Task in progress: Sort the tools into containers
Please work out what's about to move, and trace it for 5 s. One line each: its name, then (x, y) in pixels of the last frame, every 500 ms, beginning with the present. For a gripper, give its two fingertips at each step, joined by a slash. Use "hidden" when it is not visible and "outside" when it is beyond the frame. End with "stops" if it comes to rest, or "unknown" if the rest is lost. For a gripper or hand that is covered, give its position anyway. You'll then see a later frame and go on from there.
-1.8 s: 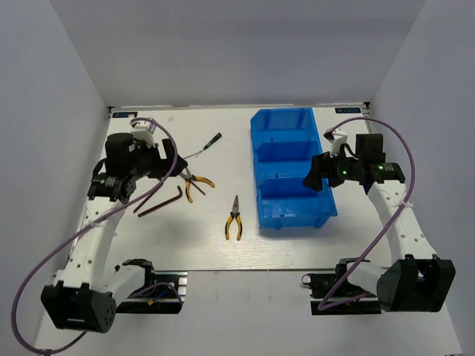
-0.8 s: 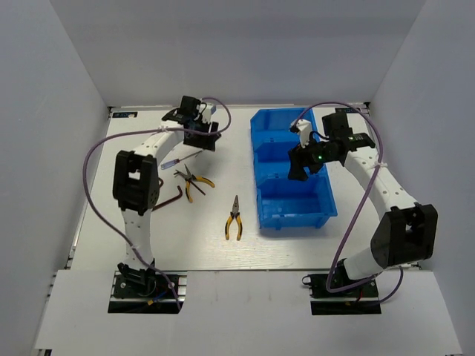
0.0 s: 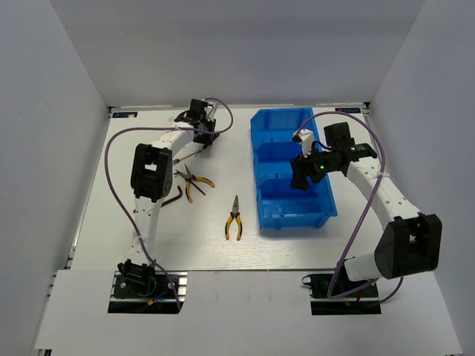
black and green screwdriver: (209, 144) (230, 127) (261, 104) (274, 106) hidden hidden hidden hidden hidden hidden hidden
blue-handled screwdriver: (180, 159) (180, 159) hidden hidden hidden hidden (180, 159) (180, 159) (191, 141) (245, 114) (276, 114)
robot's left gripper: (207, 142)/(212, 143) (216, 141)/(217, 141) (264, 102)/(265, 102) (277, 109)/(278, 110) (270, 111)/(276, 115) (196, 132)/(206, 132) (163, 166)/(176, 166) (167, 163)/(180, 165) (178, 158)/(178, 158) (258, 108)/(259, 108) (272, 119)/(273, 120)
robot's right gripper: (291, 186)/(303, 175) (297, 185)/(299, 183) (298, 187)/(298, 187) (300, 187)/(300, 187) (300, 186)/(302, 183) (300, 182)/(302, 181) (296, 187)/(302, 182) (297, 193)/(303, 189) (298, 196)/(304, 192) (300, 194)/(301, 193) (298, 198)/(301, 194)

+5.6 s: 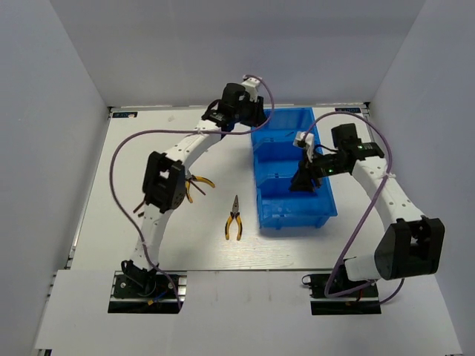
open yellow-handled pliers: (194, 182) (194, 182) (194, 182) (194, 182) (195, 178) (205, 164) (264, 130) (287, 148) (288, 167) stops
robot's left gripper: (259, 117)/(265, 119) (169, 174)/(189, 168) (152, 207)/(171, 198) (153, 207)/(174, 199) (154, 204)/(175, 197) (163, 196)/(183, 191) (192, 199)/(201, 198) (216, 209)/(227, 210) (221, 223)/(231, 226) (225, 223)/(234, 227) (225, 223)/(227, 224)
robot's right gripper: (289, 188)/(290, 182) (228, 192)/(231, 182) (205, 187)/(212, 177) (202, 183)/(208, 175) (206, 179)/(206, 178) (210, 161)/(211, 160) (286, 127)/(287, 125) (304, 148)/(305, 147) (299, 151)/(310, 136) (303, 162)/(317, 149) (311, 164)/(314, 162)

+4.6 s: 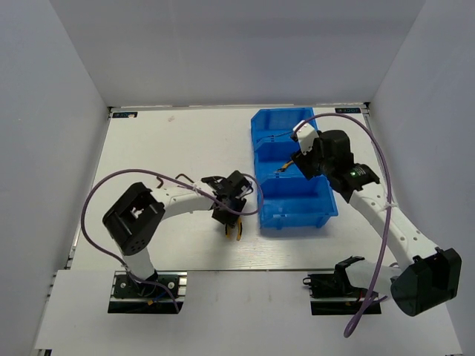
closed yellow-handled pliers: (234, 220) (232, 218) (257, 163) (272, 151) (278, 157) (284, 166) hidden (284, 166) stops
small hex key: (193, 183) (193, 183) (193, 183) (193, 183) (193, 183) (193, 183) (193, 183) (193, 183) (193, 183) (193, 184) (203, 186)
robot's left gripper: (226, 223)/(233, 226) (223, 220)/(226, 221) (249, 149)/(251, 150) (261, 144)/(263, 146) (266, 143)/(275, 148) (221, 159)/(224, 159) (160, 194)/(181, 187) (155, 200)/(176, 193) (157, 201)/(179, 195) (156, 202)/(178, 196) (158, 206)/(180, 200)
robot's right gripper: (303, 164)/(317, 151) (313, 164)/(313, 164) (319, 174)/(319, 174) (323, 186)/(323, 186) (320, 189)/(320, 189) (289, 192)/(292, 187) (221, 175)/(224, 170) (196, 189)/(202, 182) (195, 186)/(199, 181) (197, 188)/(198, 187) (212, 194)/(212, 194)

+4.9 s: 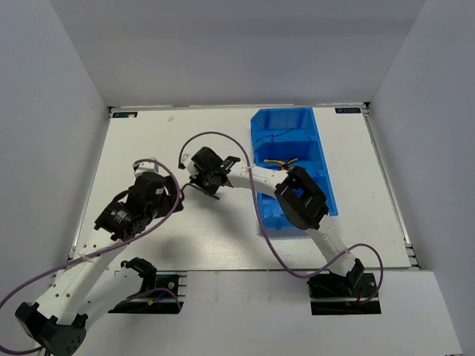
small hex key: (200, 190) (212, 174) (266, 180) (288, 205) (288, 210) stops
large hex key: hidden hidden hidden (163, 203) (164, 205) (165, 205) (177, 196) (188, 194) (192, 194) (191, 194) (189, 196)
medium hex key: hidden hidden hidden hidden hidden (148, 197) (145, 192) (144, 188) (144, 188) (144, 188) hidden
robot's left gripper: (158, 205)/(179, 200) (162, 208)/(181, 203) (169, 205)/(185, 205) (173, 202)/(189, 207) (172, 191)/(185, 196) (182, 194)/(188, 196) (201, 193)/(203, 193) (209, 193)/(211, 193) (212, 192)/(213, 192) (212, 190)/(214, 190) (211, 195)/(214, 196)
robot's right gripper: (207, 191)/(207, 191) (218, 179)/(218, 179) (270, 173)/(270, 173) (297, 206)/(301, 191) (300, 209)/(305, 192) (303, 209)/(309, 193) stops

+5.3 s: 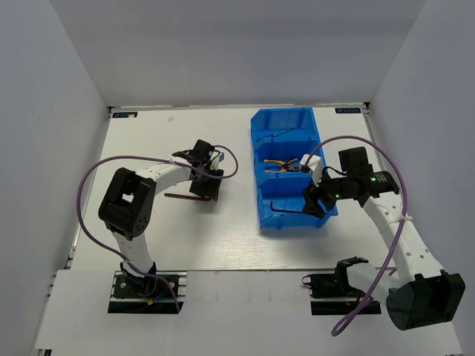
large hex key: (189, 197) (182, 199) (179, 199) (201, 187) (210, 185) (207, 188) (211, 179) (221, 165) (255, 169) (292, 189) (295, 204)
robot's left gripper: (204, 196)/(216, 199) (188, 198)/(199, 203) (195, 202)/(196, 203) (224, 182)/(225, 182) (223, 171)/(236, 172) (202, 185)/(213, 191) (206, 188)/(206, 188) (224, 163)/(224, 163) (263, 165)/(263, 165) (294, 185)/(298, 190) (247, 161)/(256, 165)
robot's right gripper: (303, 211)/(310, 196) (301, 209)/(309, 195) (302, 208)/(310, 194) (304, 211)/(312, 197) (305, 214)/(313, 200) (305, 214)/(314, 200) (306, 216)/(315, 202) (310, 206)/(310, 206) (314, 196)/(314, 196) (320, 194)/(322, 192) (314, 196)/(319, 192)

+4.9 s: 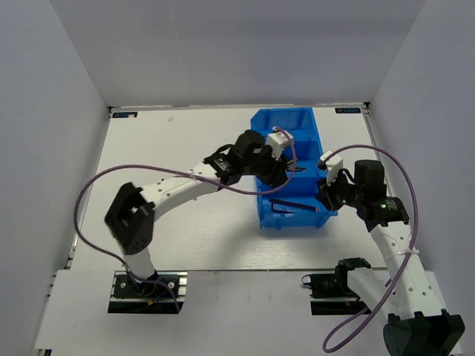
medium hex key: hidden (144, 188) (144, 188) (144, 189) (156, 191) (174, 185) (175, 186) (184, 187) (250, 172) (292, 188) (301, 210)
robot's left gripper: (280, 173)/(287, 179) (155, 184)/(170, 183) (150, 180)/(167, 182) (159, 186)/(165, 187) (175, 183)/(175, 183) (184, 171)/(196, 166) (172, 186)/(183, 187) (179, 189)/(179, 189) (255, 170)/(255, 170) (292, 189)/(292, 189) (280, 174)/(294, 188)
robot's right gripper: (316, 196)/(321, 192) (308, 198)/(314, 192) (307, 201)/(313, 195) (307, 202)/(312, 196) (307, 202)/(313, 196) (307, 202)/(313, 196) (307, 203)/(313, 197) (306, 203)/(312, 198) (313, 200)/(313, 200) (318, 196)/(320, 194) (310, 200)/(326, 188)

